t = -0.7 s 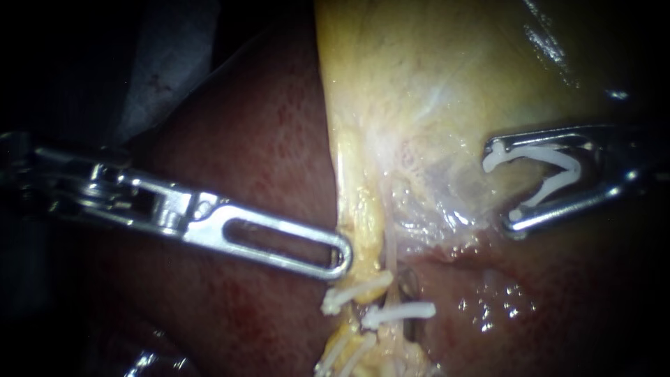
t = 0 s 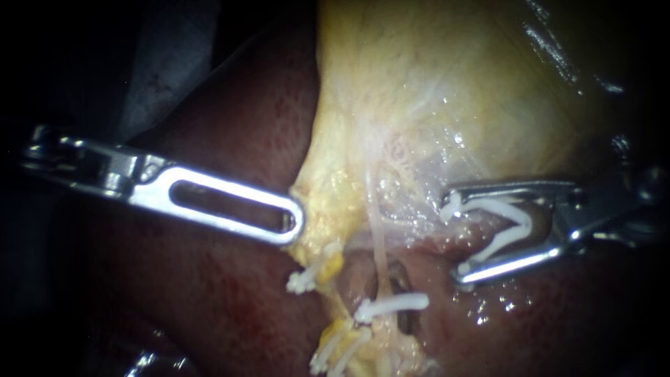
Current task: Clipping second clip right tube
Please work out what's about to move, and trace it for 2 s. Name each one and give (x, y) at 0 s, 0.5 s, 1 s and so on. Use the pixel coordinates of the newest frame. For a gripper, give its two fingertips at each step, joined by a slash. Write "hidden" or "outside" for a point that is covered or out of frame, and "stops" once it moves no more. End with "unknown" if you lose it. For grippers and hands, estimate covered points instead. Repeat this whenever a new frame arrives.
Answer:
white plastic clip: (491, 230) (440, 282) (414, 282) (386, 281) (381, 281)
left gripper: (301, 223)/(296, 221) (280, 198)/(273, 197) (281, 204)/(275, 203) stops
right gripper: (445, 195)/(457, 282) (400, 248)/(409, 325) (377, 249)/(386, 320) (350, 258)/(352, 313) (347, 274)/(341, 297)

